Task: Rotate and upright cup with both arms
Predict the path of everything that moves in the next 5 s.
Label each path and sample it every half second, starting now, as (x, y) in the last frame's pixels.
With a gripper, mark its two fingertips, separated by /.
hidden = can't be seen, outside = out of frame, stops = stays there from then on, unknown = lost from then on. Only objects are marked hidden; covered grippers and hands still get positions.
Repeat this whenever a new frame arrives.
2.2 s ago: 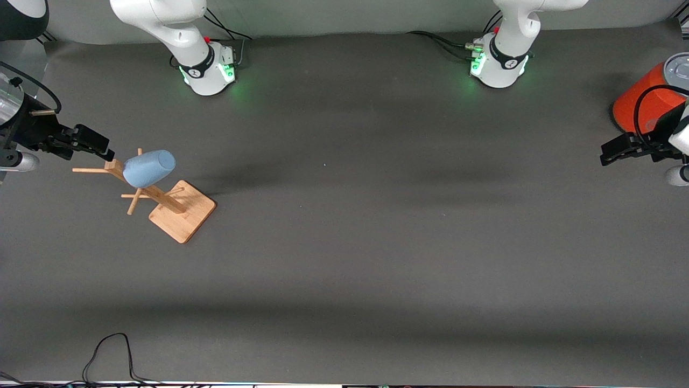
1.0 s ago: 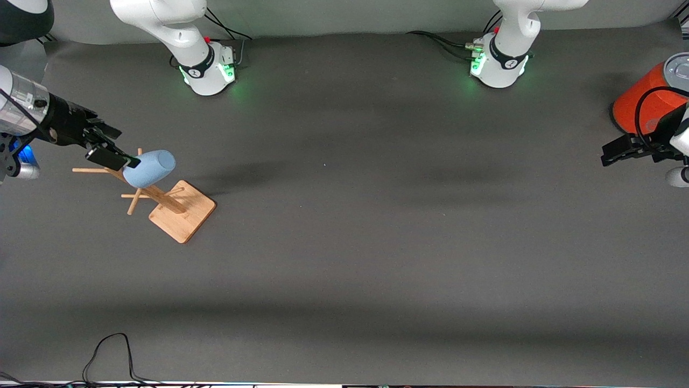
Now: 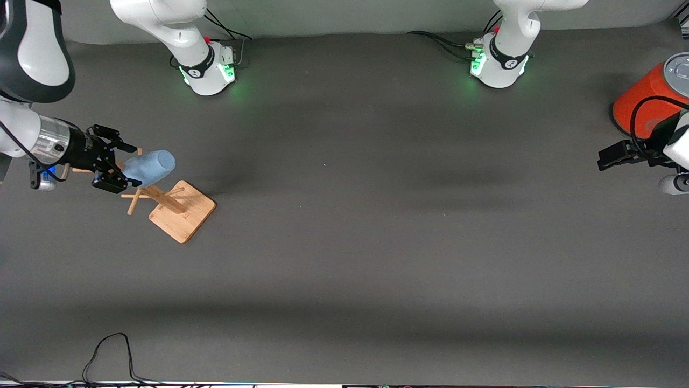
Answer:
light blue cup: (150, 168) (150, 168) (150, 168) (152, 166) (155, 165) (173, 159) (209, 150) (250, 142) (315, 148) (356, 154) (362, 155)
robot's right gripper: (135, 151)/(140, 183) (148, 152)/(152, 183) (151, 155)/(154, 181) (150, 156)/(152, 182) (150, 153)/(151, 180) (164, 150)/(165, 178) (195, 136)/(199, 164) (246, 132)/(254, 158) (315, 139)/(326, 162) (352, 145)/(363, 166) (353, 145)/(362, 166)

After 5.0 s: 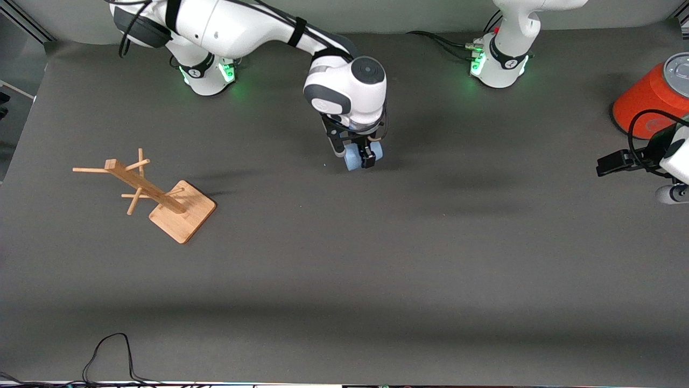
light blue cup: (363, 154) (356, 161) (350, 169) (351, 179) (353, 186) (355, 191) (357, 195) (357, 195) (360, 197) (366, 197) (370, 194)
robot's left gripper: (600, 172)/(645, 168) (596, 177)/(641, 173) (596, 178)/(640, 174) (595, 178)/(639, 174) (590, 178)/(634, 175) (520, 182)/(562, 180) (405, 195)/(443, 187) (343, 220)/(375, 213) (335, 215)/(363, 209) (352, 207)/(375, 206) (369, 199)/(376, 201)
robot's right gripper: (355, 145)/(363, 165) (343, 155)/(349, 175) (344, 155)/(352, 179) (344, 151)/(358, 176) (285, 161)/(311, 184) (161, 176)/(194, 192) (64, 175)/(101, 183) (67, 175)/(104, 182) (72, 169)/(108, 174) (76, 170)/(111, 174) (78, 175)/(113, 179)

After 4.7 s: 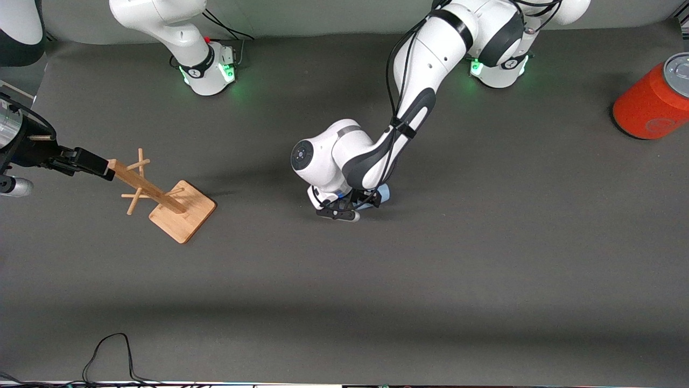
light blue cup: (370, 196) (370, 193) (377, 194) (395, 197) (408, 204) (392, 205) (379, 200) (378, 201) (376, 201) (373, 196) (370, 192)
robot's left gripper: (360, 202)/(378, 204) (371, 199)/(375, 201) (378, 200)/(380, 201) (414, 197)/(417, 197) (424, 208)/(427, 208) (399, 208)/(402, 208) (387, 200)/(389, 200) (381, 202)/(395, 200) (366, 196)/(393, 190) (365, 191)/(392, 185) (393, 198)/(426, 188)
robot's right gripper: (76, 172)/(112, 177) (80, 175)/(116, 180) (82, 175)/(117, 180) (81, 174)/(116, 179) (77, 178)/(113, 182) (81, 182)/(121, 184) (61, 180)/(101, 183) (62, 179)/(101, 181) (54, 175)/(93, 178) (57, 175)/(96, 178) (62, 176)/(101, 179)

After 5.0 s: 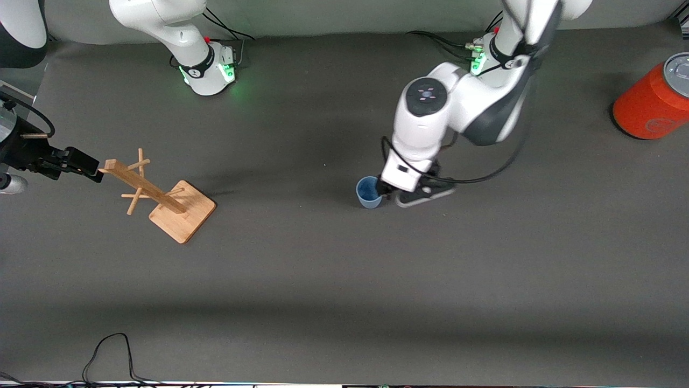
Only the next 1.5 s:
robot's left gripper: (387, 196)/(419, 186) (513, 215)/(552, 207) (606, 186)/(650, 177) (620, 182)/(665, 173)

